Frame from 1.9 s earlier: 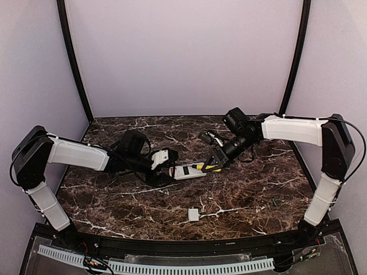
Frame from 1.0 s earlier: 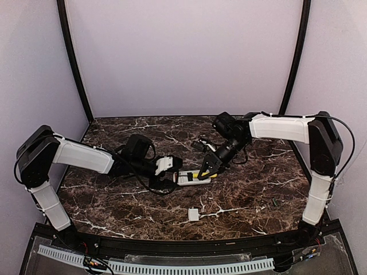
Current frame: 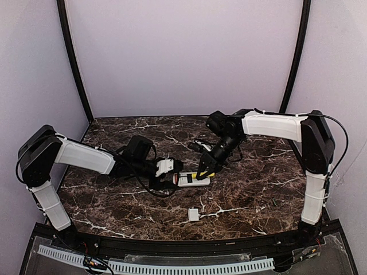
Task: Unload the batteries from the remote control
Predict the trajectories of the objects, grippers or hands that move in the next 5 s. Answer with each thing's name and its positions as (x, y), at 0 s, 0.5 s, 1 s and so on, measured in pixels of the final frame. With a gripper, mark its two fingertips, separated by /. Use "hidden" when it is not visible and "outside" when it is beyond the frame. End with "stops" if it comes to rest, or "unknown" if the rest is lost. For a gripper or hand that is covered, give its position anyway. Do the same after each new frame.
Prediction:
white remote control: (192, 179) (191, 180) (190, 181) (188, 185) (189, 187) (190, 187) (191, 187) (192, 186) (192, 185) stops
yellow-handled screwdriver: (197, 176) (196, 177) (195, 178) (194, 182) (194, 185) (194, 186) (195, 184) (196, 182) (196, 181) stops
robot's left gripper: (178, 173)/(177, 187) (177, 174)/(177, 188) (177, 174)/(176, 188) (176, 178)/(175, 192) (175, 181)/(174, 195) (176, 180)/(175, 194) (177, 180)/(176, 194) (178, 180)/(178, 194) (179, 179)/(178, 193) stops
robot's right gripper: (198, 179)/(200, 179) (198, 180)/(200, 180) (196, 180)/(198, 180) (195, 185)/(197, 185) (194, 189)/(196, 189) (195, 190)/(197, 190) (196, 186)/(198, 186) (197, 184)/(199, 184) (197, 183)/(200, 183) stops

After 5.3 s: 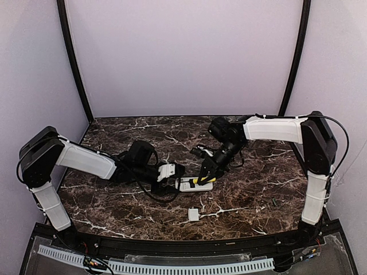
white remote control: (194, 184) (194, 186) (194, 186) (194, 187) (194, 186) (195, 184) (197, 181) (197, 177) (196, 176) (194, 177) (194, 178)
yellow-handled screwdriver: (198, 181) (198, 183) (198, 183) (198, 184) (198, 184) (197, 182) (196, 179) (198, 174) (204, 173) (204, 177) (201, 178)
robot's right gripper: (200, 183)/(202, 183) (200, 185)/(202, 185) (200, 185)/(202, 185) (199, 186)/(201, 186) (200, 187)/(202, 187) (199, 189)/(200, 189) (198, 188)/(199, 188) (196, 176)/(198, 175) (208, 177)/(210, 176) (205, 179)/(208, 178) (202, 179)/(204, 178)

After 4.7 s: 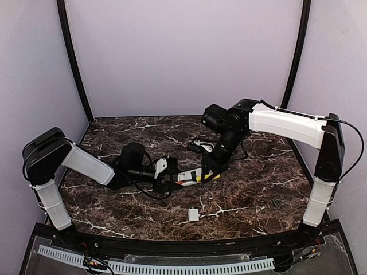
white remote control: (193, 177) (194, 179) (195, 182) (197, 185) (199, 185) (200, 183) (190, 169) (178, 155) (148, 161) (131, 172) hidden
yellow-handled screwdriver: (202, 179) (200, 177) (199, 180) (199, 185) (199, 186) (197, 186) (212, 165) (227, 147) (228, 157) (221, 166) (220, 174)
orange battery: (179, 183) (179, 184) (179, 186) (180, 189) hidden hidden hidden (164, 192) stops
robot's left gripper: (182, 173)/(182, 187) (181, 175)/(182, 189) (181, 175)/(181, 190) (184, 179)/(183, 193) (186, 179)/(185, 193) (187, 177)/(185, 192) (181, 167)/(183, 181) (163, 157)/(169, 169) (135, 161)/(147, 166) (119, 179)/(132, 182) (119, 187)/(133, 188)
robot's right gripper: (203, 182)/(206, 181) (200, 176)/(203, 175) (201, 184)/(203, 183) (201, 189)/(204, 188) (200, 191)/(203, 189) (199, 190)/(201, 188) (210, 168)/(213, 167) (224, 150)/(227, 150) (227, 161)/(230, 161) (220, 169)/(223, 169) (219, 177)/(223, 176)

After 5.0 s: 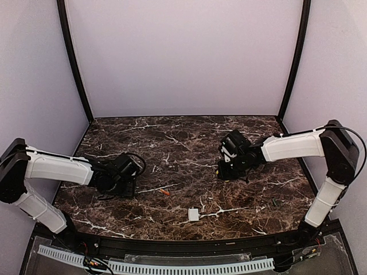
robot's left gripper: (119, 188)/(133, 189) (117, 190)/(136, 191) (115, 189)/(138, 191) (114, 187)/(137, 190) (110, 167)/(134, 172) (98, 141)/(122, 143) (82, 133)/(105, 134) (78, 146)/(100, 148) (82, 148)/(103, 150) stops
robot's right gripper: (219, 177)/(222, 176) (217, 177)/(220, 176) (215, 181)/(220, 180) (214, 181)/(221, 181) (214, 168)/(227, 166) (220, 132)/(239, 131) (251, 116)/(271, 119) (266, 127)/(286, 130) (277, 138)/(296, 142) (275, 146)/(294, 146) (274, 142)/(293, 141)

